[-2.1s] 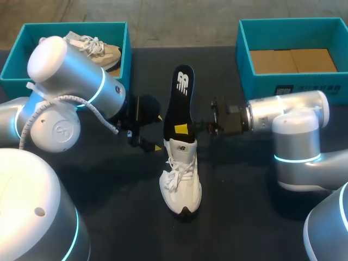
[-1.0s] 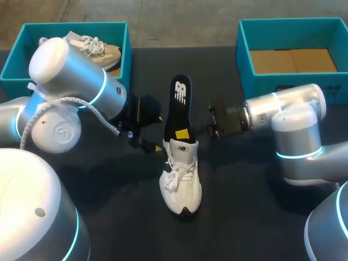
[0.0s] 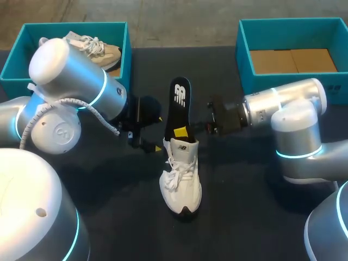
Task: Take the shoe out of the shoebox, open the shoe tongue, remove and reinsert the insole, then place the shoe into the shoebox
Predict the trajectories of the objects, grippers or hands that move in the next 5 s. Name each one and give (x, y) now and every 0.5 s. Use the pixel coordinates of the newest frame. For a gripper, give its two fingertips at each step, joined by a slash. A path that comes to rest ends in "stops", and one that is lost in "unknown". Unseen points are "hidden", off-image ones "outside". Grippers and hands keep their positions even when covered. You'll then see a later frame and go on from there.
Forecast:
black insole: (180, 129) (180, 130) (181, 132) (181, 135) (181, 139) (180, 144) (180, 145) (180, 148) (180, 150) (180, 153) (180, 155)
robot's right gripper: (175, 134)/(175, 131) (177, 130)/(177, 129) (177, 135)/(177, 135) (176, 137)/(176, 135) (178, 132)/(178, 131) (176, 140)/(176, 140) (178, 133)/(178, 131) (179, 135)/(179, 135) (177, 138)/(178, 137) (177, 132)/(177, 132) (176, 141)/(176, 141)

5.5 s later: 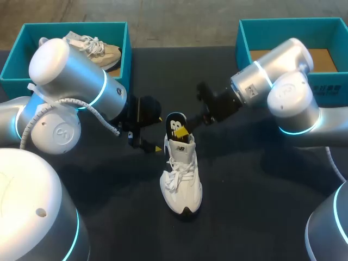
robot's right gripper: (176, 135)/(177, 133) (176, 134)/(176, 133) (175, 135)/(176, 135) (176, 138)/(176, 138) (176, 145)/(176, 145) (175, 137)/(176, 135) (174, 133)/(174, 133) (176, 132)/(176, 132) (175, 135)/(176, 134) (176, 140)/(178, 139) (175, 138)/(175, 138)

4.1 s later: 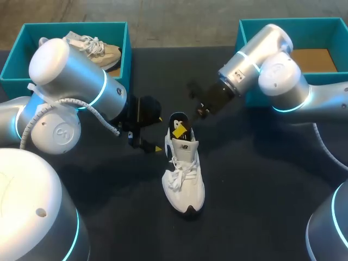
robot's right gripper: (175, 136)/(176, 136) (176, 140)/(177, 140) (175, 139)/(175, 139) (173, 147)/(173, 147) (172, 149)/(173, 149) (172, 143)/(175, 141) (174, 137)/(177, 135) (178, 137)/(178, 136) (175, 145)/(175, 145) (171, 137)/(174, 134) (167, 127)/(170, 124)

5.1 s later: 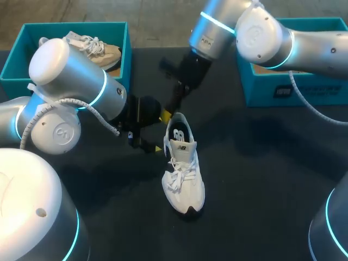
robot's left gripper: (159, 122)/(159, 148) (159, 122)/(159, 148) (159, 122)/(159, 148) (155, 120)/(155, 146) (131, 110)/(129, 136) (107, 91)/(102, 117) (78, 77)/(75, 104) (70, 67)/(69, 95) (61, 56)/(64, 83) stops
robot's right gripper: (164, 121)/(168, 118) (174, 118)/(175, 117) (180, 125)/(180, 125) (182, 126)/(182, 126) (181, 123)/(181, 123) (179, 133)/(179, 133) (177, 132)/(177, 132) (183, 136)/(183, 136) (181, 141)/(181, 141) (182, 145)/(182, 145) (181, 142)/(181, 142)

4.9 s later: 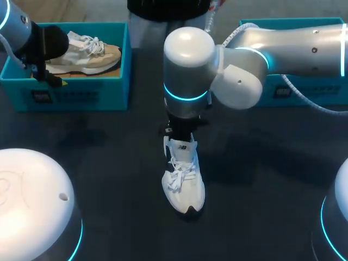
robot's right gripper: (181, 144)/(181, 144) (182, 135)/(182, 135) (179, 136)/(179, 136) (177, 133)/(177, 133) (177, 134)/(177, 134) (176, 137)/(176, 137) (178, 132)/(178, 132) (178, 135)/(178, 135) (177, 144)/(177, 144) (171, 145)/(185, 144) (165, 148)/(193, 146)

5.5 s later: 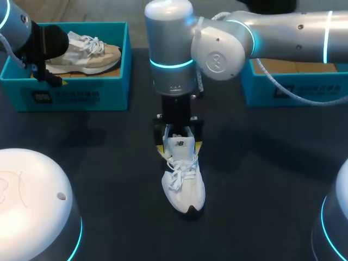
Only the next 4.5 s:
robot's right gripper: (164, 152)/(194, 149) (165, 152)/(195, 150) (167, 153)/(198, 151) (167, 158)/(193, 156) (173, 154)/(188, 153) (177, 149)/(189, 148) (176, 147)/(188, 146) (175, 140)/(188, 138) (164, 135)/(180, 125) (159, 140)/(178, 119)

